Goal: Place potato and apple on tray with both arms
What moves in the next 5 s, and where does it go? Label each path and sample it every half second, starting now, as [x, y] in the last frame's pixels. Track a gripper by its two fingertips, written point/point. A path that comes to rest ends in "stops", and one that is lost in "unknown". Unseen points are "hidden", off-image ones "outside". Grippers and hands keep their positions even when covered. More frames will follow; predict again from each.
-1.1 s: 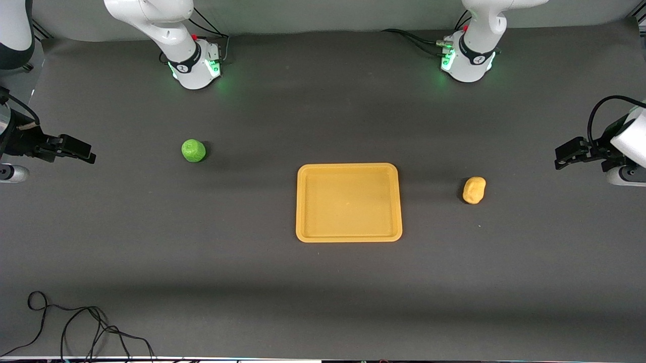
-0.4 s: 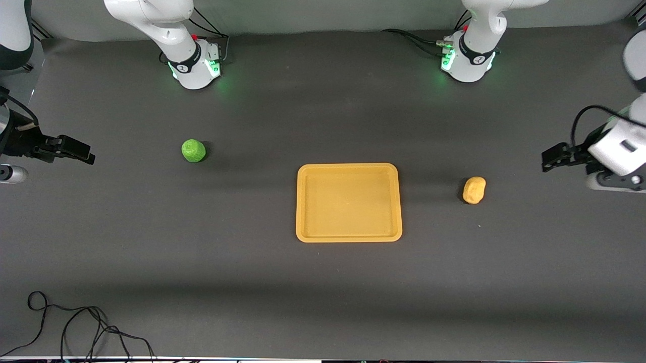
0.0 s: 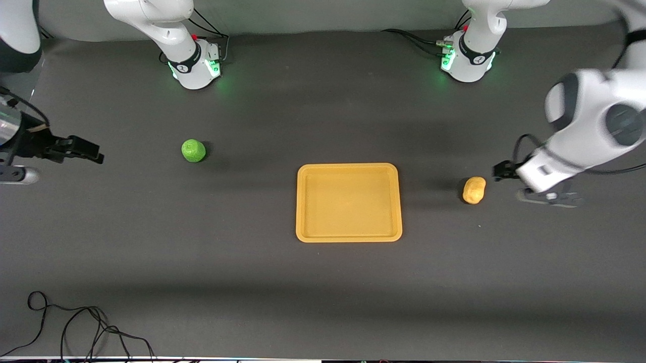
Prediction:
green apple: [193, 150] [193, 150] [193, 150] [193, 150] [193, 150] [193, 150] [190, 151] [174, 156] [142, 160] [229, 175] [306, 188]
yellow potato: [473, 190] [473, 190] [468, 192] [449, 202] [426, 209] [403, 216] [386, 221] stops
robot's left gripper: [499, 178]/[532, 181] [460, 183]/[485, 188] [462, 185]/[479, 189] [431, 204]/[447, 204] [376, 213]/[392, 211] [376, 218]/[392, 215] [380, 224]/[407, 218] [471, 205]/[505, 202] [538, 167]/[580, 171] [547, 158]/[588, 161] [552, 156]/[594, 159]
robot's right gripper: [65, 159]/[101, 160] [95, 123]/[129, 122] [122, 112]/[153, 110] [146, 134]/[174, 133] [167, 148]/[192, 148] [178, 155]/[201, 154] [184, 155]/[200, 155] [162, 157]/[180, 156] [123, 158]/[146, 157] [214, 200]/[238, 201] [319, 178]/[341, 182]

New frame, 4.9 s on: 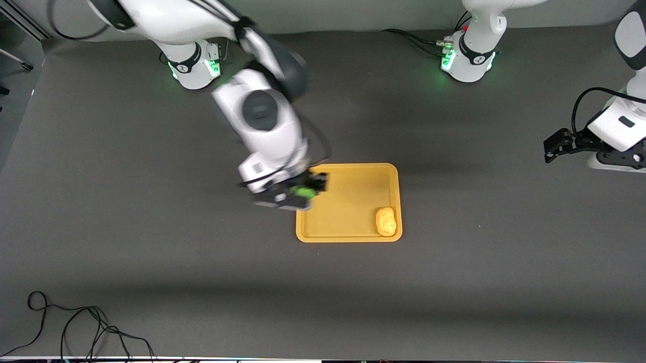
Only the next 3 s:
green apple: [306, 188] hidden [344, 202] stops
robot's left gripper: [548, 159]/[589, 162] [559, 149]/[603, 153] [555, 150]/[598, 154] [553, 150]/[596, 152] stops
robot's right gripper: [295, 188]/[318, 192] [335, 180]/[355, 184] [332, 204]/[350, 208] [333, 209]/[352, 212] [326, 204]/[354, 211] [258, 170]/[294, 179] [130, 159]/[169, 161]

